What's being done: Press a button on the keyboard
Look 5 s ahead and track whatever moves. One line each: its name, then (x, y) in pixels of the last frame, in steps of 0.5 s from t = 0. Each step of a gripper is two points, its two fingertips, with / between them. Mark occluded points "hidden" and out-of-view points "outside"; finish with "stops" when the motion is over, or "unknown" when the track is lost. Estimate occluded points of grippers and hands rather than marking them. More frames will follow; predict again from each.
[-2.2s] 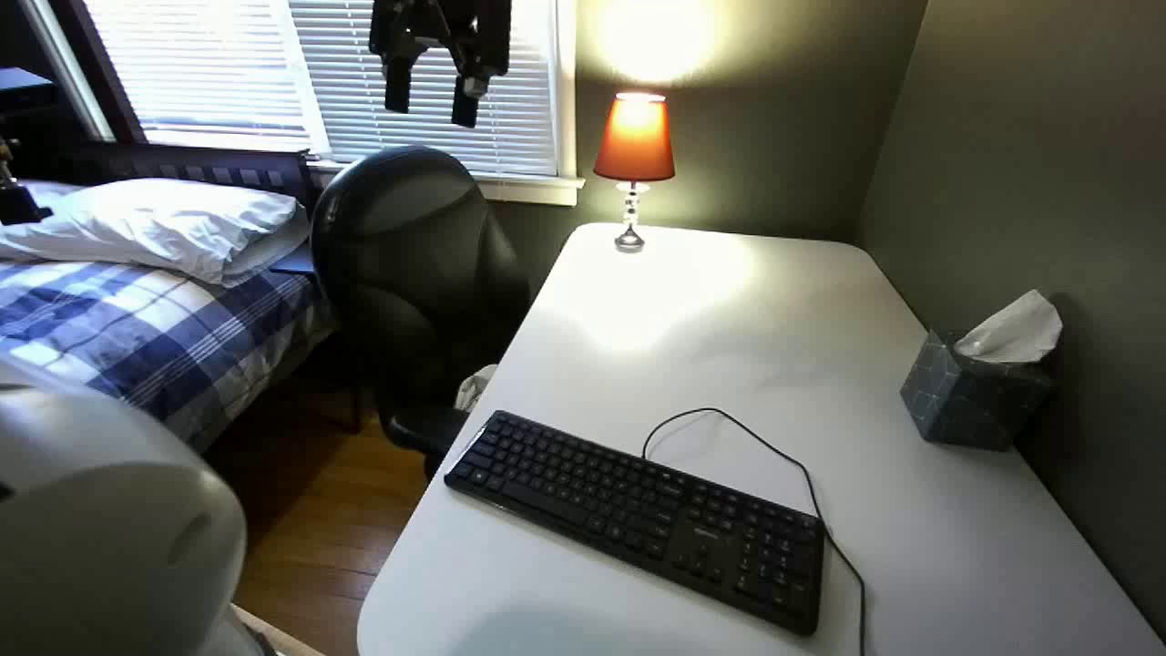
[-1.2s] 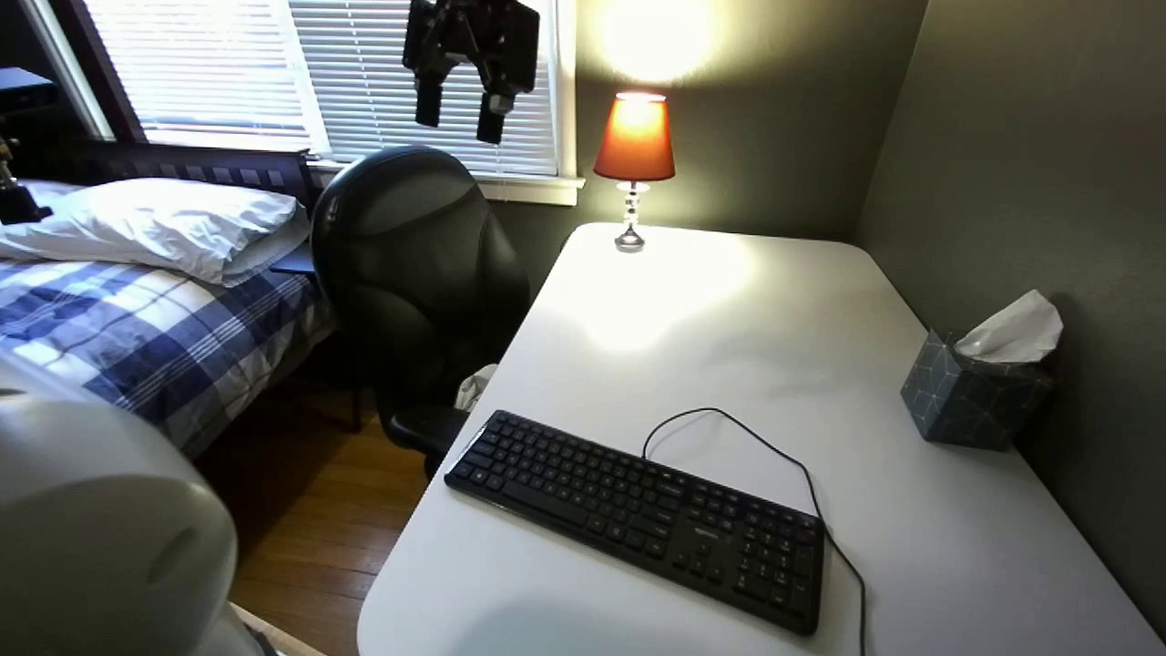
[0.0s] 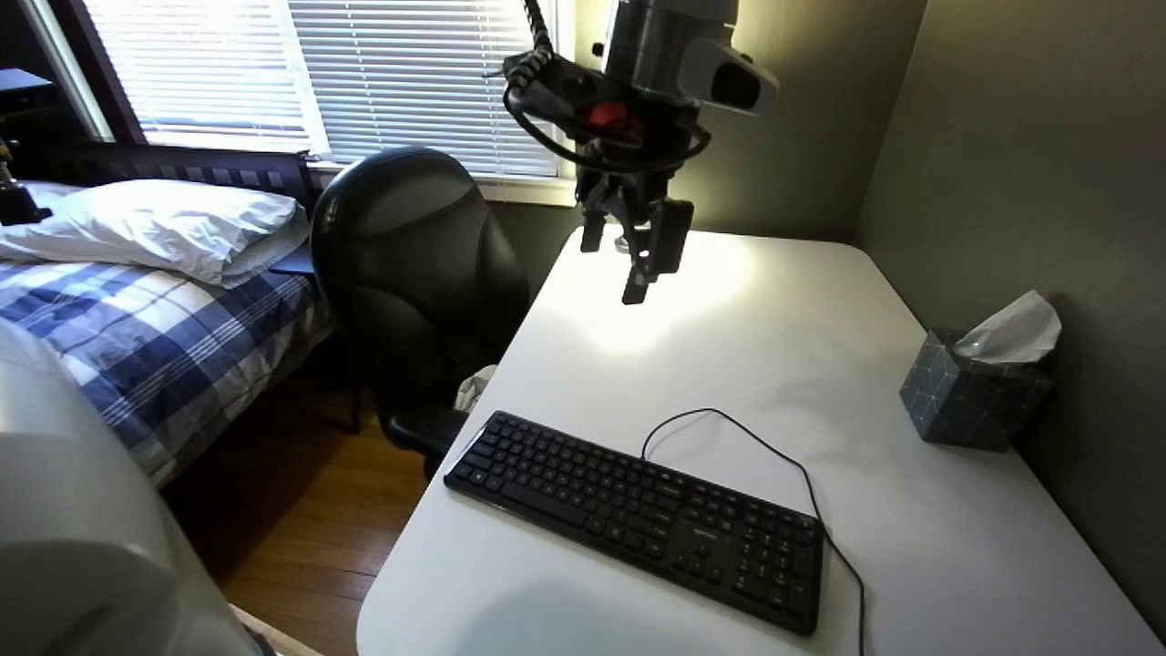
gripper: (635, 303)/(593, 257) (686, 365)/(663, 308) (687, 370)/(665, 312) (684, 408)/(671, 350) (693, 471)/(687, 408) (728, 525)/(712, 458) (734, 560)/(709, 491) (732, 576)/(717, 537) (723, 562)/(723, 561) (716, 566)/(716, 565) (713, 564)/(713, 563)

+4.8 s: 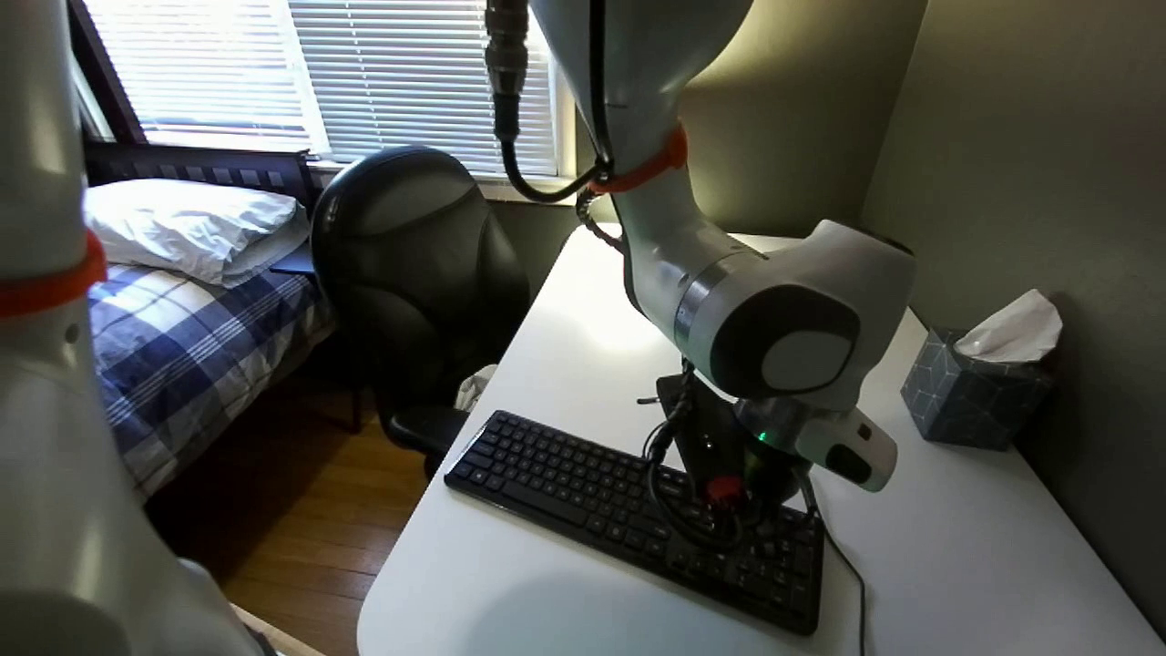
gripper: (714, 566)/(714, 565) (712, 562)/(712, 561) (710, 567)/(709, 566) (708, 568)/(708, 567) (710, 569)/(710, 568) (710, 569)/(710, 568) (711, 569)/(710, 568) (715, 572)/(715, 571) (719, 572)/(719, 572) (721, 578)/(715, 561) (737, 586)/(712, 526)

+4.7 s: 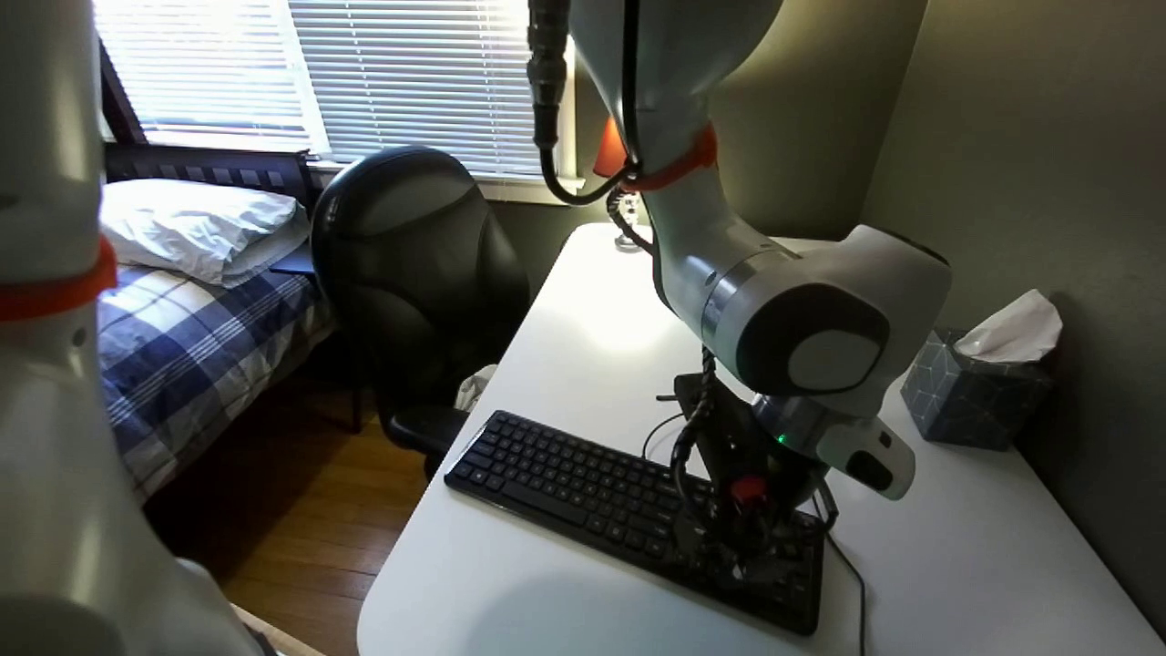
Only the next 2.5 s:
gripper: (728, 585)/(713, 547) (743, 579)/(709, 505) (744, 562)/(701, 488) (748, 546)/(692, 473) (744, 523)/(677, 457) (751, 478)/(679, 419)

